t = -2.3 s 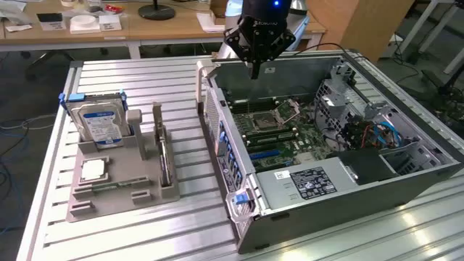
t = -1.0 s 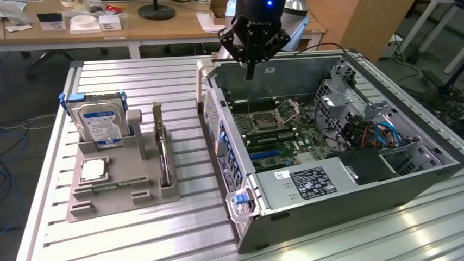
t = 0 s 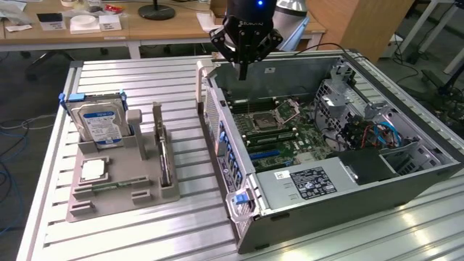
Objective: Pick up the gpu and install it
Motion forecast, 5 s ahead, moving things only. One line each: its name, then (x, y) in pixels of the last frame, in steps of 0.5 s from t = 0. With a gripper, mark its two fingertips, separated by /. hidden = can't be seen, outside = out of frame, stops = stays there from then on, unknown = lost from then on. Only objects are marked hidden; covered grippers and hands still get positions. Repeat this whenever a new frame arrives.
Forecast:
black two-finger gripper: (241, 80)/(244, 80) (238, 80)/(241, 80) (235, 80)/(239, 80) (232, 80)/(235, 80) (228, 80)/(232, 80) (225, 81)/(229, 81) (222, 81)/(226, 81) (219, 82)/(223, 82) (216, 82)/(220, 82) (213, 82)/(217, 82) (210, 83)/(214, 83)

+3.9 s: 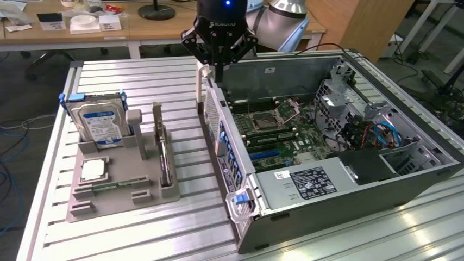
black two-finger gripper: (217, 82)/(220, 82) (214, 82)/(218, 82) (211, 83)/(215, 83) (208, 83)/(212, 83) (205, 83)/(209, 83) (202, 84)/(206, 84) (199, 84)/(203, 84) (196, 84)/(200, 84) (193, 84)/(197, 84) (190, 85)/(194, 85) (187, 86)/(191, 86)

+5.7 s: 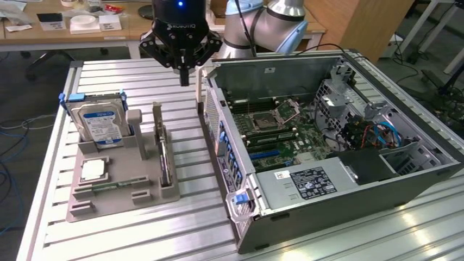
black two-finger gripper: (183, 86)/(187, 86) (179, 86)/(183, 86) (175, 87)/(180, 87) (172, 87)/(176, 87) (169, 88)/(173, 88) (166, 88)/(170, 88) (163, 88)/(167, 88) (160, 89)/(164, 89) (157, 89)/(161, 89) (153, 90)/(158, 90) (150, 90)/(155, 90)

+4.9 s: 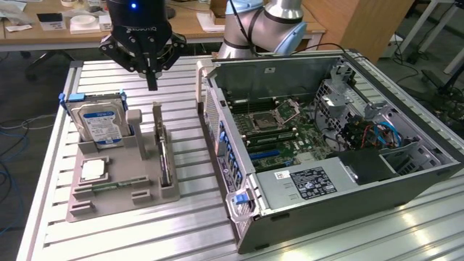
black two-finger gripper: (151, 90)/(155, 90) (148, 90)/(152, 90) (146, 91)/(151, 91) (146, 91)/(150, 91) (146, 91)/(150, 91) (144, 91)/(152, 91) (140, 91)/(156, 91) (134, 91)/(162, 90) (131, 91)/(164, 90) (132, 93)/(164, 91) (132, 96)/(164, 93)

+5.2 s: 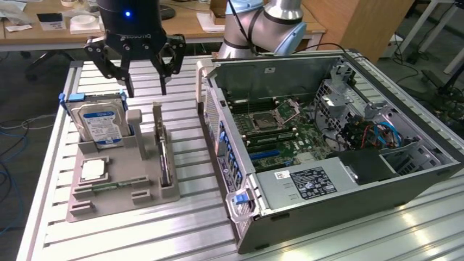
black two-finger gripper: (132, 97)/(164, 94) (132, 99)/(164, 97) (132, 100)/(165, 98) (132, 101)/(165, 99) (132, 102)/(165, 100) (132, 103)/(165, 100) (133, 104)/(165, 101) (133, 105)/(165, 102) stops

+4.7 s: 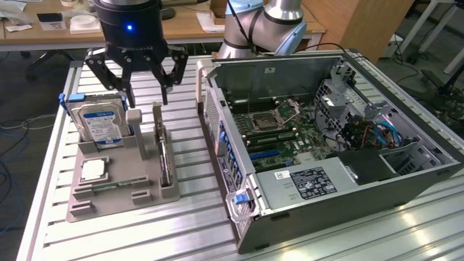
black two-finger gripper: (133, 108)/(165, 104) (133, 109)/(166, 106) (133, 111)/(166, 108) (134, 112)/(166, 109) (134, 113)/(166, 110) (134, 115)/(167, 111) (134, 116)/(167, 112) (135, 117)/(167, 114) (135, 118)/(167, 115) stops

